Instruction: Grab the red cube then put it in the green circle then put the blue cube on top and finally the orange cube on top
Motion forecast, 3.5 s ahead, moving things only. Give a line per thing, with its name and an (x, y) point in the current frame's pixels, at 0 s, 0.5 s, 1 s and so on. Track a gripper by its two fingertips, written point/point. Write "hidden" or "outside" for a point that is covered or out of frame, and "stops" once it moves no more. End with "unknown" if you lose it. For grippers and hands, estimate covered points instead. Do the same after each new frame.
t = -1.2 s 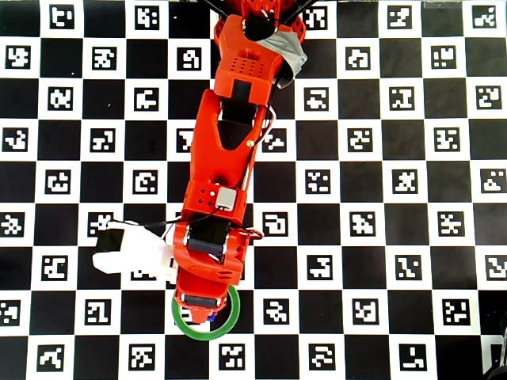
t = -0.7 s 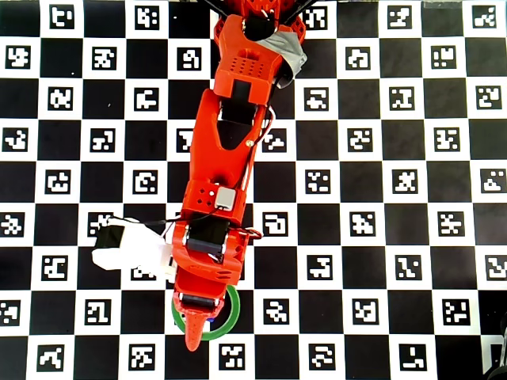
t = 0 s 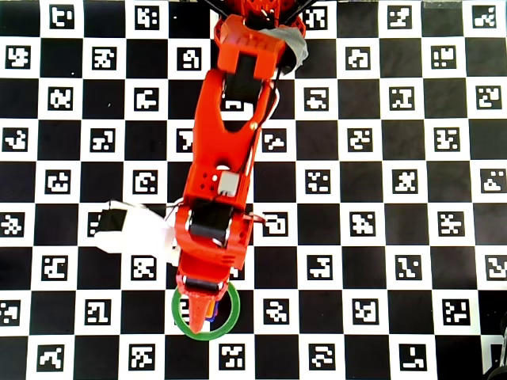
red robot gripper: (195, 332)/(207, 280) (227, 292)/(234, 243) (236, 248)/(238, 215) (245, 204)/(242, 187) (253, 160)/(246, 158) (256, 156)/(248, 155) (258, 151)/(251, 151) (260, 147)/(253, 147)

